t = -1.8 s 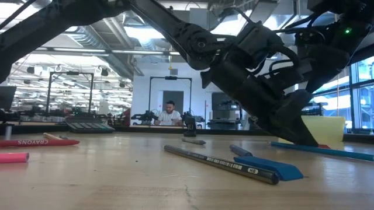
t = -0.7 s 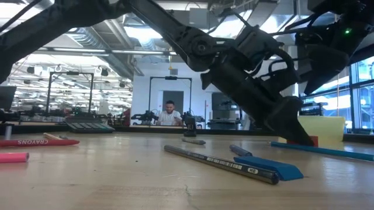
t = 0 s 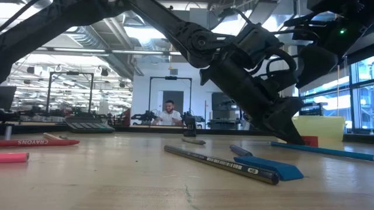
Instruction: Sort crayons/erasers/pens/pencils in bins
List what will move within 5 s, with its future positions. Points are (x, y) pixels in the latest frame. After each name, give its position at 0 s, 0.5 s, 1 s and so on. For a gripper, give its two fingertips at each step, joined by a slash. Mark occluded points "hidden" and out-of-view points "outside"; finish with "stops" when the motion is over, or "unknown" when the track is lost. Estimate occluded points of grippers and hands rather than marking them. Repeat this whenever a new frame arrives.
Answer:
red eraser: (302, 141) (290, 130) (290, 129) (289, 78) (258, 81) (194, 95) hidden hidden hidden hidden hidden
robot's left gripper: (293, 148)/(296, 150) (288, 133)/(288, 133) (288, 129)/(288, 129) (284, 73)/(285, 73) (251, 87)/(251, 87) (188, 101)/(189, 100) (95, 85)/(95, 85) outside outside outside outside
robot's right gripper: (297, 87)/(301, 85) (298, 83)/(304, 80) (294, 90)/(300, 88) (283, 114)/(284, 112) (283, 115)/(283, 115) (281, 112)/(281, 112) (271, 100)/(273, 102) (273, 108)/(276, 111) (274, 110)/(277, 113) stops

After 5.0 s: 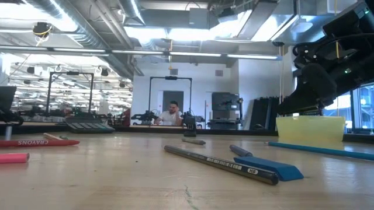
blue eraser: (269, 167) (269, 167) (269, 167) (269, 167) (269, 167) (269, 167) (269, 167) (269, 167) (270, 164) (253, 151) (201, 129)
black HB pencil: (221, 164) (221, 164) (221, 164) (221, 164) (221, 164) (221, 164) (221, 164) (124, 163) stops
purple crayon: (241, 152) (241, 152) (241, 152) (241, 152) (241, 152) (241, 152) (241, 152) hidden hidden hidden (222, 147)
robot's left gripper: outside outside outside (146, 55)/(145, 38) (238, 106)/(236, 101) (281, 117)/(273, 115) (273, 144)/(250, 149) (268, 177)/(246, 186) (252, 183)/(243, 186) (243, 147)/(239, 151) (213, 121)/(212, 123)
robot's right gripper: (275, 111)/(277, 113) (274, 110)/(275, 111) (274, 108)/(274, 110) stops

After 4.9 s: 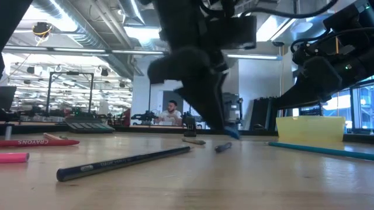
blue eraser: (230, 132) (82, 115) hidden hidden hidden hidden hidden hidden hidden hidden hidden
purple crayon: (223, 148) (215, 147) (209, 146) (204, 146) (203, 146) (203, 146) (203, 146) (203, 146) (203, 146) (203, 146) (206, 146)
robot's left gripper: (223, 125)/(221, 128) (74, 106)/(69, 107) outside outside outside outside outside (16, 87)/(3, 80) (153, 77)/(156, 68) (153, 135)/(158, 128) (162, 153)/(169, 148)
robot's right gripper: (272, 106)/(273, 108) (272, 106)/(273, 108) (267, 98)/(269, 102) (264, 93)/(267, 97) (261, 84)/(265, 88) (256, 76)/(259, 81) (257, 79)/(259, 83) (273, 107)/(275, 112) (284, 103)/(285, 105) (280, 94)/(283, 98) (275, 91)/(280, 94)

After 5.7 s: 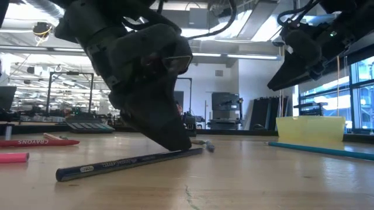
black HB pencil: (130, 163) (113, 162) (127, 155) (142, 137) (165, 83) (175, 66) (179, 60) (183, 53) (183, 48) (184, 42) (187, 38)
purple crayon: (210, 146) (228, 147) (230, 147) (231, 147) (226, 147) (219, 147) (212, 146) stops
robot's left gripper: (164, 176)/(169, 176) (157, 175)/(156, 181) (159, 173)/(159, 174) (174, 149)/(174, 149) (193, 71)/(194, 71) (200, 59)/(201, 58) (207, 48)/(207, 48) (208, 42)/(209, 42) (209, 40)/(210, 39) (210, 29)/(211, 28) (212, 27)/(213, 26)
robot's right gripper: (268, 88)/(272, 90) (264, 87)/(268, 89) (263, 86)/(267, 88) (263, 86)/(267, 88) (253, 92)/(257, 95) (226, 103)/(229, 108) (211, 79)/(213, 86) (209, 48)/(209, 56) (210, 42)/(209, 50) (223, 20)/(218, 30) (218, 21)/(216, 30)

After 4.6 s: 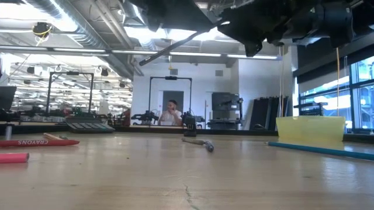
black HB pencil: (184, 41) (188, 37) (192, 32) (196, 22) (199, 13) (221, 28) (256, 54) (273, 55) (297, 92) hidden hidden
robot's left gripper: (211, 28)/(211, 27) (213, 24)/(214, 23) (214, 22)/(215, 21) outside outside outside (205, 37)/(212, 35) (190, 76)/(196, 76) (195, 83)/(199, 82) (184, 101)/(187, 101) (186, 99)/(188, 99)
robot's right gripper: (223, 17)/(218, 28) (218, 24)/(216, 30) (218, 20)/(217, 23) (213, 8)/(211, 22) outside/(192, 1) (205, 18)/(205, 20) (247, 61)/(247, 62) (268, 64)/(268, 65) (287, 93)/(288, 92) (304, 115)/(305, 114) (308, 120)/(309, 119)

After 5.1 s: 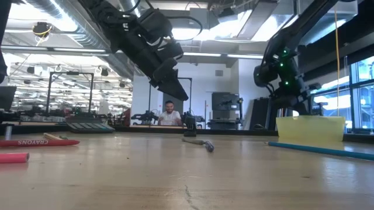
blue pencil: (322, 151) (322, 151) (322, 151) (322, 151) (321, 150) (316, 148) (314, 148) (279, 143) (277, 76) (277, 74) (277, 73)
robot's left gripper: (185, 100)/(187, 100) (178, 104)/(180, 104) (178, 105)/(181, 104) (232, 83)/(234, 81) (302, 124)/(306, 124) (299, 155)/(300, 156) (287, 161)/(289, 162) (268, 143)/(269, 143) (267, 78)/(267, 78) (262, 73)/(262, 73) (261, 68)/(261, 68)
robot's right gripper: (308, 121)/(309, 120) (305, 123)/(309, 121) (292, 106)/(297, 103) (267, 89)/(271, 89) (284, 83)/(285, 85) (287, 69)/(288, 73) (296, 82)/(296, 85) (298, 82)/(299, 86) (290, 73)/(287, 81) (285, 59)/(275, 73) (279, 75)/(270, 87)

